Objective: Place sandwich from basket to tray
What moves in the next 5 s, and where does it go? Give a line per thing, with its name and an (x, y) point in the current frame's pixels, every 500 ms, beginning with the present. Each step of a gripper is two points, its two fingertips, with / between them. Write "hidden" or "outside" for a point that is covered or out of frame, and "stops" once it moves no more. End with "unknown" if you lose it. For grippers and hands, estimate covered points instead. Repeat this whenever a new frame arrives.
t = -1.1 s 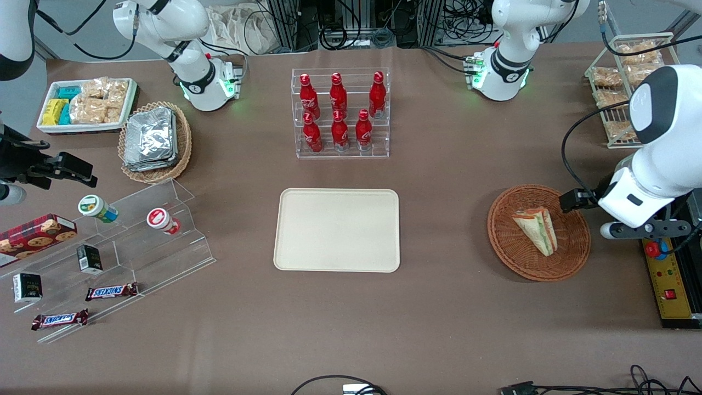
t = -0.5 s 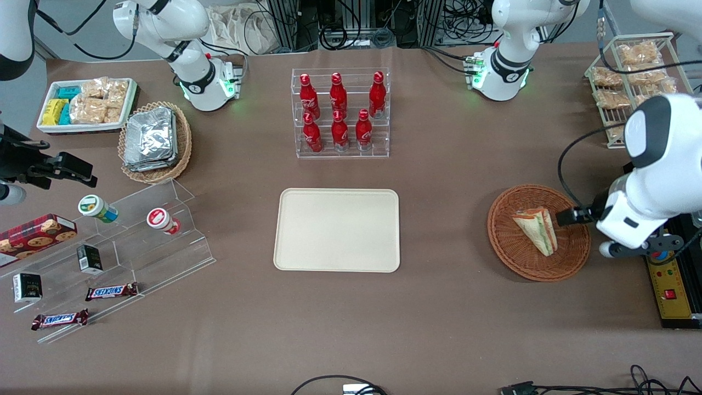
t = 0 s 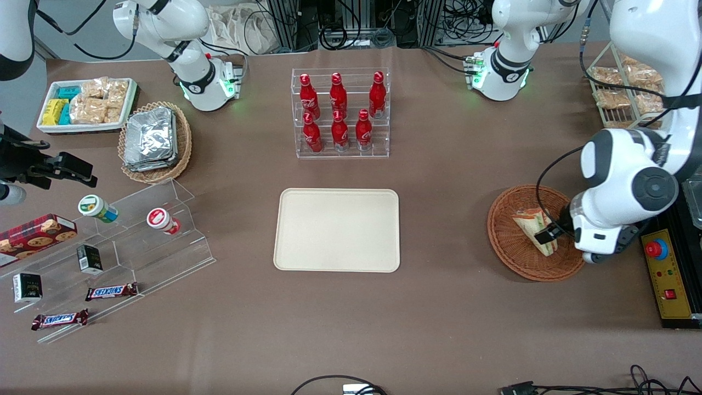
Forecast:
wrapped triangular sandwich: (537, 230) (537, 230) (537, 230) (542, 232) (549, 233) (543, 227) hidden hidden hidden hidden (381, 234)
gripper: (540, 236)/(565, 217) (529, 220)/(553, 202) (530, 223)/(553, 206) (528, 235)/(542, 224) (556, 230)/(564, 224) (505, 223)/(512, 220) (400, 225)/(407, 224) (378, 227)/(384, 227) (372, 229)/(392, 227) (385, 225)/(416, 221) (445, 196)/(478, 192)

